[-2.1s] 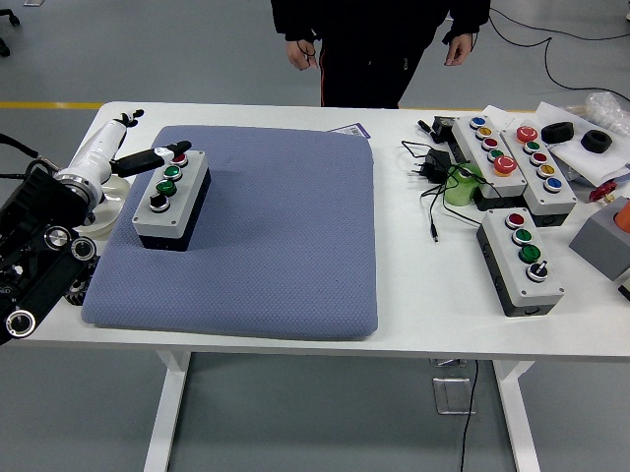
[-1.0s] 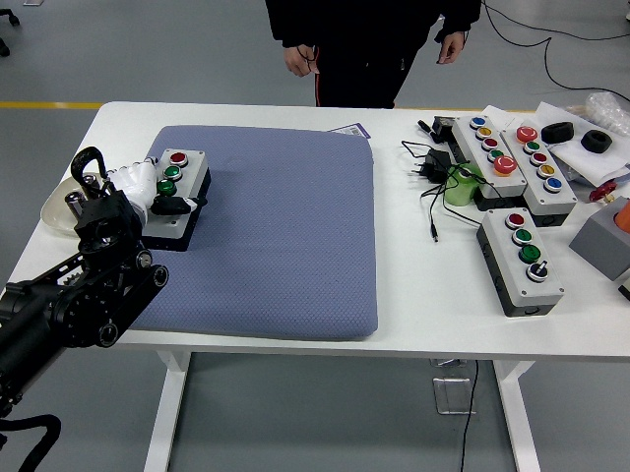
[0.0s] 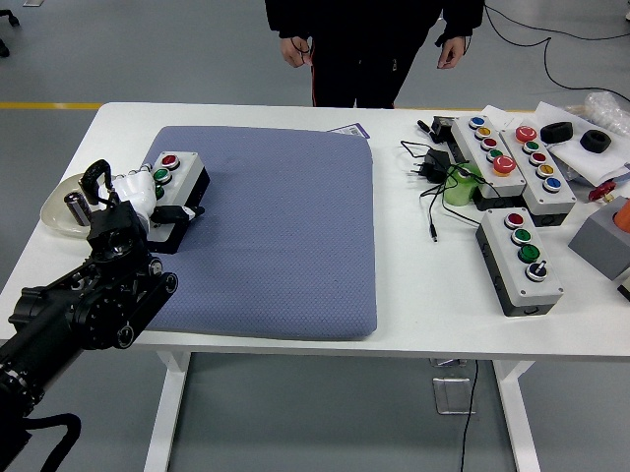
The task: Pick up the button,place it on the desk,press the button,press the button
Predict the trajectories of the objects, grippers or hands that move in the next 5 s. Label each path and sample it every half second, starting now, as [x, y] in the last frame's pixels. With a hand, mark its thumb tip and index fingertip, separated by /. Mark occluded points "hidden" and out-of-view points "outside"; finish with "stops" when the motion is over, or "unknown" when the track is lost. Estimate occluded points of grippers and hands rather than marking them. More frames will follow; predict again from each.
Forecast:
grey push-button box: [168, 202] [168, 203] [166, 201] [186, 196] [232, 201] [256, 220] [254, 237] [250, 242] stops
white five-fingered robot hand: [203, 210]/[150, 167] [195, 211]/[149, 169] [187, 207]/[145, 167] [204, 201]/[170, 161] [248, 209]/[233, 162] [266, 243]/[273, 184] [265, 260]/[276, 201] [261, 264]/[274, 206] [259, 257]/[271, 188] [261, 226]/[282, 146] [254, 211]/[280, 154]
human hand on the left: [310, 64]/[299, 66] [311, 66]/[299, 68] [310, 64]/[298, 67] [312, 65]/[299, 67] [310, 65]/[297, 68] [313, 66]/[301, 69] [314, 65]/[301, 67] [312, 67]/[300, 70] [318, 71]/[306, 74] [288, 84]/[275, 87] [248, 102]/[222, 104]
human hand on the right: [439, 68]/[447, 68] [435, 69]/[443, 70] [435, 69]/[443, 70] [436, 68]/[444, 69] [437, 68]/[445, 69] [439, 67]/[447, 68] [440, 67]/[448, 68] [442, 69]/[450, 69] [445, 70]/[453, 71] [484, 85]/[496, 88] [537, 101]/[559, 106]

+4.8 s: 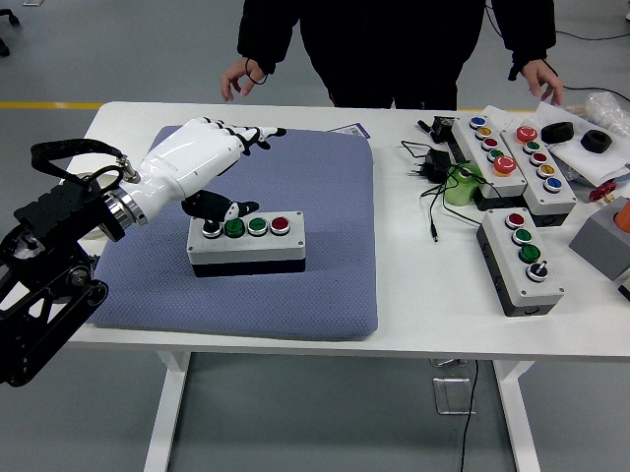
white five-fingered robot hand: [258, 206]/[285, 132] [249, 220]/[274, 187] [242, 225]/[266, 216] [234, 234]/[259, 221] [232, 238]/[256, 225] [244, 227]/[269, 214] [256, 227]/[279, 220] [263, 234]/[283, 229] [248, 194]/[271, 185] [184, 151]/[190, 143] [122, 125]/[130, 126]
human hand on the left: [243, 95]/[227, 99] [255, 112]/[215, 110] [262, 119]/[210, 115] stops
human hand on the right: [537, 96]/[556, 104] [535, 107]/[563, 110] [520, 116]/[551, 116] [520, 115]/[550, 116] [520, 115]/[549, 116] [520, 115]/[549, 116] [520, 115]/[549, 116] [520, 115]/[549, 116] [520, 115]/[549, 116] [516, 81]/[549, 88] [408, 125]/[427, 146]

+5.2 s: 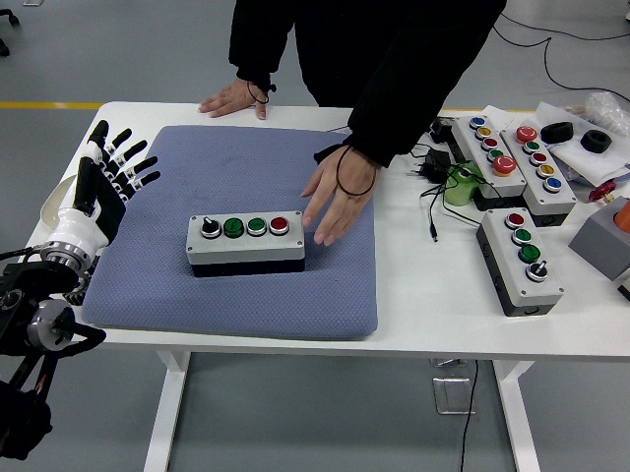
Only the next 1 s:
grey push-button box: [246, 243] [241, 209] [193, 172]
white five-fingered robot hand: [104, 123]/[129, 132] [108, 126]/[133, 135] [113, 133]/[137, 142]
human hand on the left: [262, 119]/[210, 116] [264, 115]/[211, 116] [218, 60]/[192, 79]
human hand on the right: [302, 195]/[305, 225] [275, 161]/[282, 201] [191, 124]/[218, 148]

